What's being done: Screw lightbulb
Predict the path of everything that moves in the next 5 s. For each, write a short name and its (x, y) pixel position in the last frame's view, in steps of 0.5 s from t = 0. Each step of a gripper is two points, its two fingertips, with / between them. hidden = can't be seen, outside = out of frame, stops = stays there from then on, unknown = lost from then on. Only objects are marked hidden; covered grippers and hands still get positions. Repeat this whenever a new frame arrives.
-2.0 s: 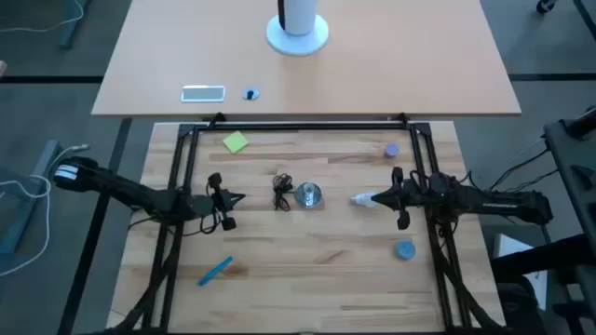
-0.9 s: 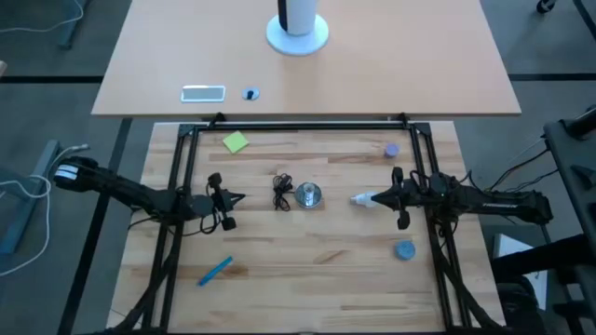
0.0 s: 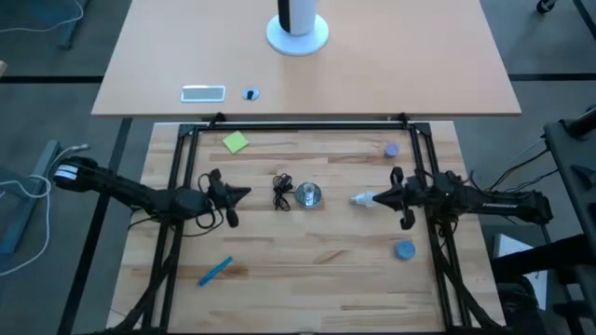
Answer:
white lightbulb: (366, 199) (366, 199) (366, 199) (366, 199) (366, 199) (366, 199) (366, 199) (366, 199) (365, 199) (357, 199) (348, 202)
robot's left gripper: (251, 189)/(251, 189) (253, 166)/(253, 166) (262, 161)/(262, 161) (250, 162)/(250, 162) (263, 160)/(263, 160) (288, 170)/(288, 170) (308, 198)/(308, 198) (311, 218)/(311, 218) (306, 227)/(306, 227) (303, 234)/(303, 234) (305, 236)/(305, 236)
robot's right gripper: (373, 198)/(373, 197) (374, 187)/(374, 186) (377, 170)/(377, 170) (379, 164)/(379, 164) (373, 169)/(373, 169) (369, 171)/(369, 171) (374, 178)/(375, 176) (373, 196)/(377, 188) (368, 205)/(375, 193) (361, 208)/(367, 195) (352, 208)/(357, 195)

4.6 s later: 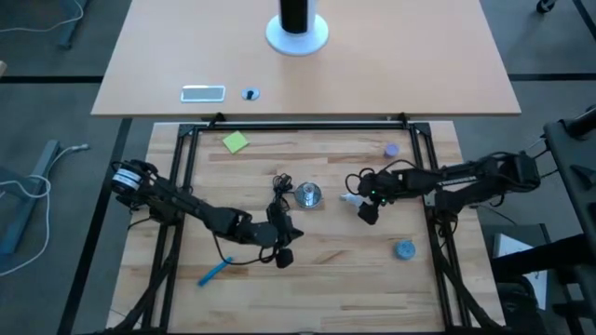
white lightbulb: (355, 199) (347, 203) (339, 206) (332, 210) (331, 215) (329, 220) (329, 223) (331, 226) (330, 236) (331, 234) (332, 223)
robot's left gripper: (304, 234)/(304, 234) (305, 236)/(305, 236) (306, 234)/(306, 234) (306, 231)/(306, 231) (310, 234)/(312, 239) (317, 225)/(321, 234) (318, 222)/(321, 230) (317, 227)/(319, 232) (321, 230)/(321, 230) (322, 241)/(323, 249) (321, 229)/(325, 243)
robot's right gripper: (359, 208)/(365, 195) (351, 208)/(355, 195) (339, 207)/(341, 192) (338, 218)/(337, 204) (335, 227)/(336, 214) (336, 228)/(337, 215) (335, 228)/(337, 215) (342, 226)/(343, 214) (349, 227)/(346, 212) (351, 232)/(350, 218) (349, 236)/(348, 222)

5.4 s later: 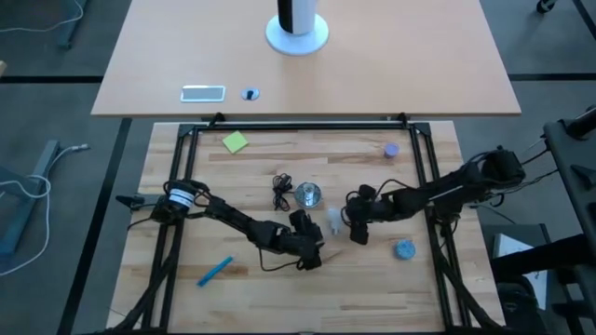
white lightbulb: (334, 220) (327, 207) (328, 207) (326, 207) (324, 207) (317, 196) (310, 182) (304, 184) stops
robot's left gripper: (319, 229)/(324, 242) (320, 225)/(325, 238) (318, 224)/(323, 236) (318, 224)/(323, 236) (319, 230)/(324, 243) (308, 225)/(309, 237) (288, 158)/(293, 167) (282, 153)/(287, 163) (285, 154)/(290, 164) (285, 161)/(288, 171) (291, 167)/(293, 176)
robot's right gripper: (345, 221)/(347, 210) (345, 216)/(347, 208) (339, 209)/(340, 199) (335, 211)/(334, 198) (329, 213)/(328, 203) (328, 220)/(327, 214) (307, 189)/(306, 183) (302, 189)/(302, 183) stops

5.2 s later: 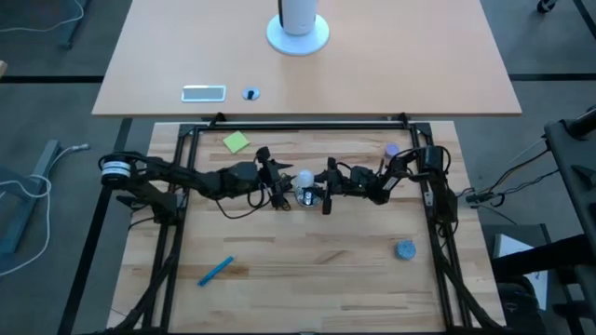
robot's left gripper: (293, 167)/(296, 176) (296, 169)/(298, 178) (297, 168)/(299, 177) (297, 168)/(299, 177) (295, 167)/(297, 176) (291, 179)/(291, 188) (293, 184)/(293, 185) (301, 185)/(301, 185) (301, 181)/(301, 181) (291, 182)/(291, 182) (298, 182)/(298, 182)
robot's right gripper: (302, 187)/(303, 181) (302, 190)/(304, 178) (302, 192)/(304, 179) (307, 193)/(308, 180) (316, 198)/(317, 186) (324, 181)/(326, 175) (319, 177)/(319, 177) (318, 179)/(318, 179) (319, 188)/(319, 188) (322, 188)/(322, 188) (320, 183)/(320, 183)

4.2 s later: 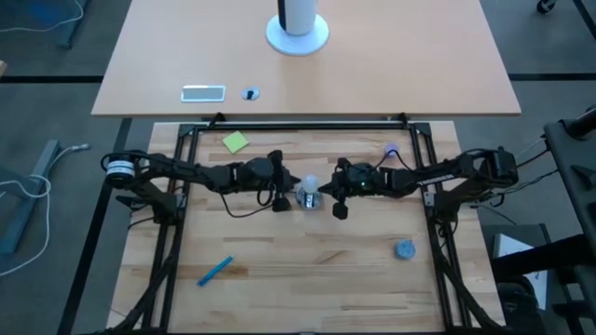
robot's left gripper: (301, 180)/(301, 180) (297, 185)/(297, 185) (300, 182)/(300, 182) (299, 192)/(299, 192) (302, 185)/(302, 185) (295, 192)/(295, 192) (300, 186)/(300, 186) (301, 183)/(301, 183) (298, 183)/(298, 183) (297, 191)/(297, 191) (298, 184)/(298, 184)

